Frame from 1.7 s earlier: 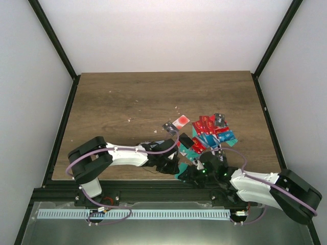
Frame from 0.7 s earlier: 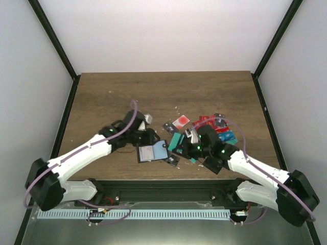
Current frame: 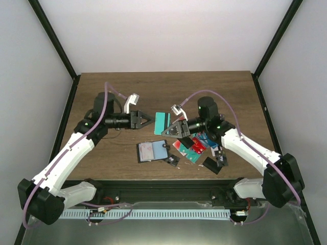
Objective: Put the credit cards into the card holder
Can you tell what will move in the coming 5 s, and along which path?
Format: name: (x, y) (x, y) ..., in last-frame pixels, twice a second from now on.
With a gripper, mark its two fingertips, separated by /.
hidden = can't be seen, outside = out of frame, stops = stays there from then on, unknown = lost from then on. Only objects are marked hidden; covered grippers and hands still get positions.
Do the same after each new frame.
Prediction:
teal card with black stripe: (162, 124) (161, 123) (157, 128) (148, 142) (146, 152) (148, 152) (149, 152) (150, 150) (152, 149) (155, 149) (158, 149)
robot's left gripper: (151, 120)/(154, 120) (155, 122)/(156, 122) (157, 125)/(157, 125) (144, 145)/(145, 145) (145, 152)/(145, 152) (148, 151)/(148, 151) (149, 152)/(149, 152) (150, 150)/(150, 150) (151, 148)/(151, 148) (153, 149)/(153, 149) (157, 149)/(157, 149)
robot's right gripper: (162, 134)/(162, 134) (162, 133)/(162, 133) (162, 134)/(161, 134) (163, 139)/(167, 140) (166, 144)/(169, 145) (167, 148)/(169, 148) (167, 149)/(169, 150) stops

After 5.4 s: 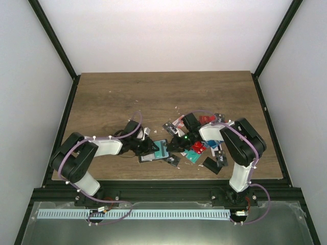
robot's left gripper: (156, 151)/(159, 149) (153, 149)/(156, 148) (154, 152)/(154, 152) (155, 152)/(155, 152) (155, 152)/(155, 152) (155, 152)/(155, 152) (149, 146)/(150, 145) (134, 147)/(137, 147) (142, 149)/(144, 148) (174, 151)/(176, 151) (176, 159)/(178, 160)
robot's right gripper: (167, 150)/(168, 151) (166, 145)/(168, 146) (165, 146)/(167, 147) (163, 148)/(167, 149) (163, 150)/(167, 152) (161, 152)/(165, 153) (153, 149)/(157, 150) (140, 154)/(144, 155) (156, 140)/(160, 141) (196, 150)/(207, 154) (224, 146)/(232, 154)

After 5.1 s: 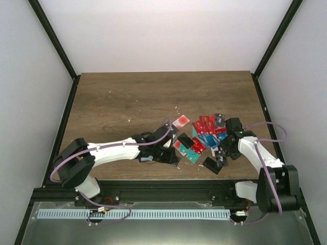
plain black card: (212, 165) (212, 166) (213, 166) (213, 166) (210, 165) hidden (196, 164) (193, 167) (189, 173) (196, 177) (196, 178)
black card with white print: (221, 158) (211, 162) (207, 164) (204, 165) (203, 164) hidden (195, 159) (191, 162) (184, 169) (183, 174) (184, 175)
robot's left gripper: (175, 160)/(177, 160) (171, 158)/(173, 158) (167, 161)/(169, 161) (167, 159)/(169, 159) (168, 159)/(170, 159) (165, 162)/(167, 162) (166, 159)/(168, 159) (167, 156)/(169, 156) (163, 160)/(166, 160) (170, 162)/(172, 162) (185, 166)/(187, 167)
robot's right gripper: (225, 147)/(232, 154) (213, 151)/(219, 156) (176, 166)/(182, 170) (205, 156)/(212, 162) (217, 160)/(223, 166) (188, 174)/(194, 179) (189, 163)/(196, 167) (198, 153)/(204, 156) (181, 162)/(186, 165) (182, 164)/(191, 167) (194, 173)/(208, 179)

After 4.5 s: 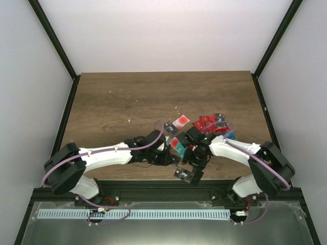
plain black card: (196, 177) (196, 178) (196, 178) (196, 172) (196, 157) (190, 144) (171, 135) (159, 135) (154, 142) (149, 149) (151, 151)
black card with white print: (183, 175) (184, 175) (183, 176) (181, 176) (178, 174) stops
robot's left gripper: (171, 162)/(173, 162) (185, 167)/(187, 167) (184, 170)/(186, 170) (180, 171)/(182, 171) (180, 160)/(182, 160) (165, 134)/(167, 134) (155, 127)/(157, 127) (158, 128)/(158, 128) (150, 141)/(150, 141) (147, 146)/(147, 146) (148, 149)/(149, 149)
robot's right gripper: (183, 164)/(193, 168) (194, 174)/(208, 179) (191, 179)/(203, 185) (190, 179)/(193, 181) (192, 167)/(193, 167) (188, 140)/(188, 140) (167, 133)/(167, 133) (164, 137)/(164, 137) (165, 134)/(170, 133) (166, 144)/(172, 145) (165, 147)/(171, 148)

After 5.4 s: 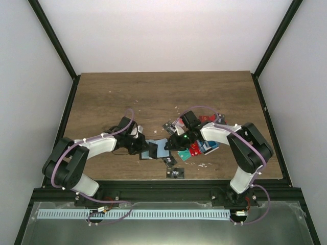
plain black card: (153, 151) (154, 148) (155, 147) (156, 146) (158, 145) (159, 145) (160, 145) stops
robot's left gripper: (151, 148)/(151, 148) (152, 146)/(152, 146) (153, 144)/(153, 144) (154, 144)/(154, 144) (156, 143)/(156, 143) (157, 142)/(157, 142) (158, 144)/(159, 144) (161, 145)/(161, 145) (159, 146)/(162, 145) (156, 146)/(159, 145) (158, 149)/(159, 149)
robot's right gripper: (165, 149)/(170, 149) (166, 148)/(170, 149) (167, 149)/(170, 149) (167, 148)/(169, 149) (166, 148)/(169, 149) (171, 148)/(174, 148) (172, 150)/(172, 151) (171, 151)/(171, 151) (171, 151)/(171, 151) (172, 147)/(172, 147) (169, 149)/(170, 150)

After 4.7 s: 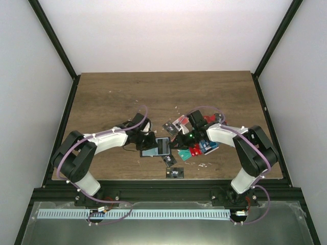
plain black card: (162, 146) (162, 146) (162, 145) (162, 145) (162, 145) (150, 147) (145, 147) (145, 148) hidden hidden hidden
robot's left gripper: (156, 146)/(157, 146) (159, 150)/(159, 150) (159, 150)/(159, 150) (159, 150)/(159, 150) (159, 150)/(159, 150) (150, 140)/(150, 140) (136, 145)/(138, 145) (153, 155)/(154, 155) (169, 160)/(170, 161) (177, 162)/(179, 162) (181, 168)/(182, 168)
robot's right gripper: (170, 147)/(171, 148) (168, 149)/(170, 150) (168, 150)/(171, 151) (167, 149)/(170, 150) (163, 148)/(166, 149) (153, 147)/(156, 148) (142, 146)/(148, 148) (167, 153)/(175, 155) (180, 171)/(190, 176) (180, 177)/(189, 185) (179, 176)/(187, 184)

